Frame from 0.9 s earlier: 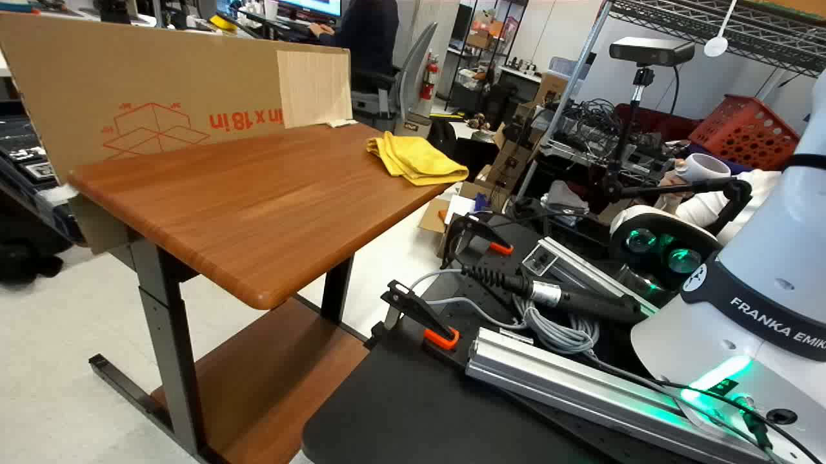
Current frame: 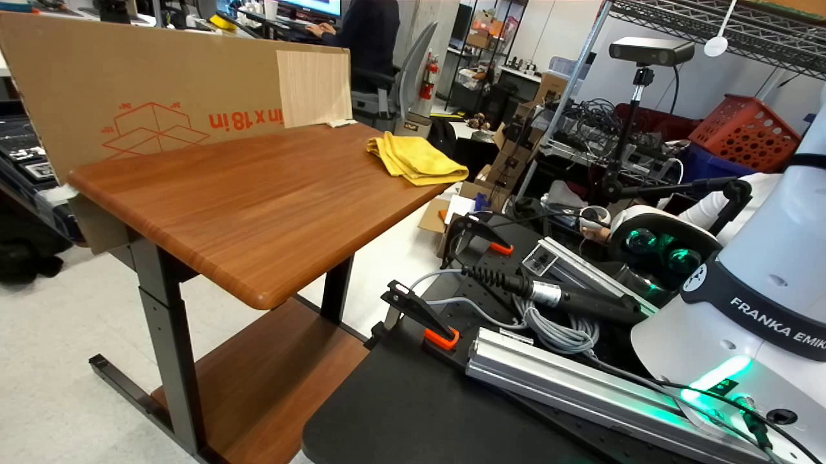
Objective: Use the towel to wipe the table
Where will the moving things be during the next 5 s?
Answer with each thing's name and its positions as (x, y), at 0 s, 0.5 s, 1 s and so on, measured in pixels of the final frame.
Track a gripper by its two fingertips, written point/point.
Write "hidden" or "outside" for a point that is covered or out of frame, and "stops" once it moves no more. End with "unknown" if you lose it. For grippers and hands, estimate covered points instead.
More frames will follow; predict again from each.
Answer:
yellow towel: (416, 159) (416, 159) (416, 159) (416, 159) (416, 159) (417, 158) (400, 148) (353, 140) (281, 152) (255, 189) (267, 221)
gripper: outside (433, 49)/(392, 32) (423, 55)/(378, 36) (429, 114)/(387, 105) (433, 165)/(396, 162) (432, 164)/(395, 160) (418, 157)/(383, 150) (369, 150)/(334, 139) (302, 165)/(254, 152) (289, 205)/(225, 200) (311, 236)/(241, 241)

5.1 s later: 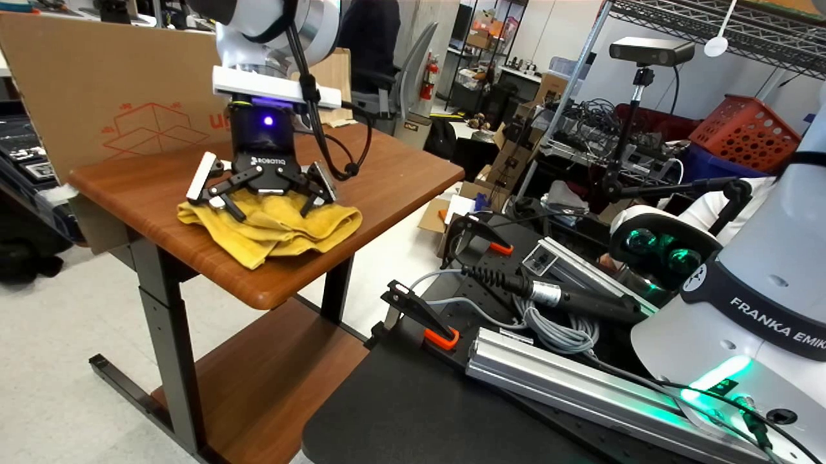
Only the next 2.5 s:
yellow towel: (268, 226) (262, 185) (275, 175) (364, 159) (399, 155) (410, 155)
gripper: (311, 234)/(242, 239) (294, 191)/(232, 185) (305, 176)/(247, 169) (388, 157)/(346, 150) (427, 153)/(390, 146) (413, 126)/(374, 115)

